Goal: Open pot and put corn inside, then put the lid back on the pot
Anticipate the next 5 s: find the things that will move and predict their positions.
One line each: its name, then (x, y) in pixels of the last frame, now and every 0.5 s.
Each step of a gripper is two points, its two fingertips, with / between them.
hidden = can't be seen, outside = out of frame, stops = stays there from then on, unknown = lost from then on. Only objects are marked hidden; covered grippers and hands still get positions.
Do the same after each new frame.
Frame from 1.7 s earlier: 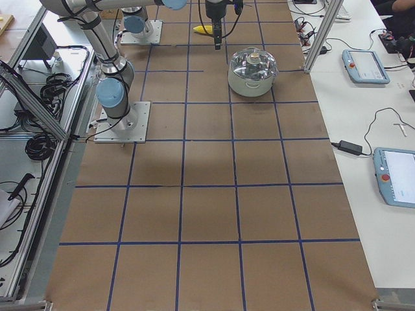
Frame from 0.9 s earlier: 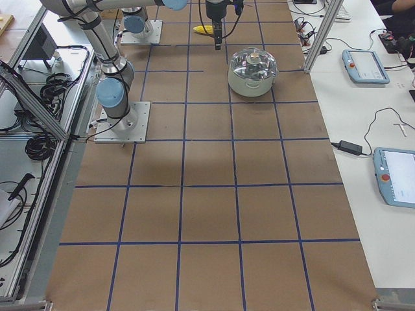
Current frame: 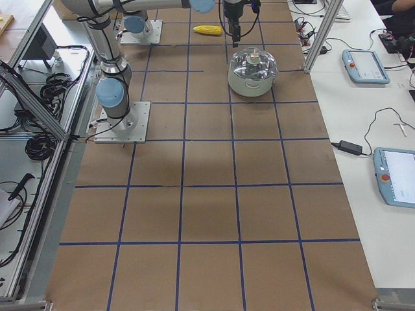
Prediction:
glass pot lid: (254, 63) (254, 63) (254, 63) (254, 63) (254, 63) (254, 63) (254, 63) (254, 63) (254, 63) (257, 53) (246, 49)
robot's right gripper: (232, 35)/(235, 48) (252, 36)/(257, 49) (254, 45)/(259, 57) (253, 49)/(257, 60) (258, 50)/(260, 61) (256, 52)/(257, 63) (254, 54)/(256, 64) (254, 56)/(255, 63) (253, 57)/(254, 63) (257, 45)/(258, 51) (253, 30)/(254, 37)

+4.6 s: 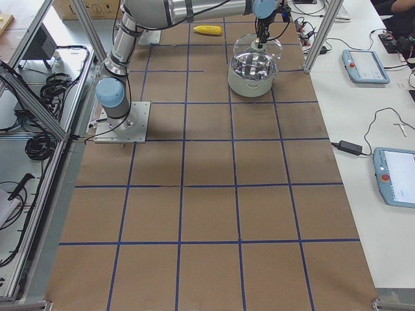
glass pot lid: (258, 49) (243, 49) (228, 48) (215, 48) (216, 48) (217, 48) (217, 49) (217, 50) (218, 51) (220, 52) (221, 55)
yellow corn cob: (207, 30) (207, 30) (207, 30) (207, 30) (207, 29) (208, 28) (213, 26) (226, 23) (238, 28) (248, 40) (252, 48)
robot's left gripper: outside outside outside (211, 12)/(210, 19) (212, 24)/(211, 31) (210, 29)/(209, 35) (214, 27)/(214, 30) (226, 22)/(226, 24) (243, 30)/(244, 33) (252, 42)/(253, 44) (254, 51)/(255, 54)
robot's right gripper: (258, 41)/(260, 48) (247, 27)/(249, 34) (219, 32)/(219, 39) (215, 38)/(216, 45) (216, 37)/(216, 44) (217, 38)/(217, 46) (217, 39)/(218, 46) (217, 39)/(218, 47) (217, 40)/(218, 47) (220, 42)/(221, 50) (222, 47)/(223, 54)

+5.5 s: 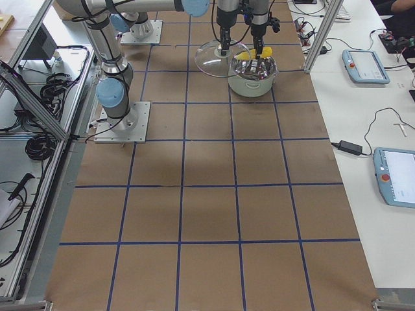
glass pot lid: (222, 58) (224, 57) (226, 57) (229, 56) (241, 55) (248, 56) (253, 59) (257, 62) stops
yellow corn cob: (254, 54) (255, 61) (255, 68) (255, 75) stops
robot's left gripper: (257, 54)/(258, 58) (256, 50)/(259, 59) (252, 38)/(254, 47) (231, 6)/(232, 15) outside outside stops
robot's right gripper: (223, 48)/(224, 56) (223, 48)/(224, 56) (223, 48)/(224, 55) (229, 46)/(230, 53) (241, 44)/(243, 50) (250, 48)/(252, 55) (256, 53)/(258, 59) stops

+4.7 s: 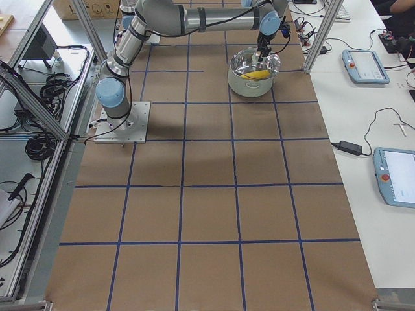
robot's right gripper: (258, 55)/(260, 61) (257, 54)/(259, 60) (255, 54)/(257, 60) (255, 55)/(257, 61) (254, 55)/(256, 61) (253, 55)/(255, 61) (254, 54)/(256, 61) (259, 51)/(262, 59) (269, 36)/(273, 46) (258, 23)/(262, 33) (227, 28)/(229, 40)

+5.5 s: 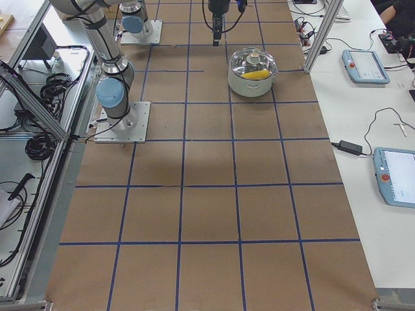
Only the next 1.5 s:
robot's right gripper: (215, 34)/(216, 46) (215, 40)/(215, 52) stops

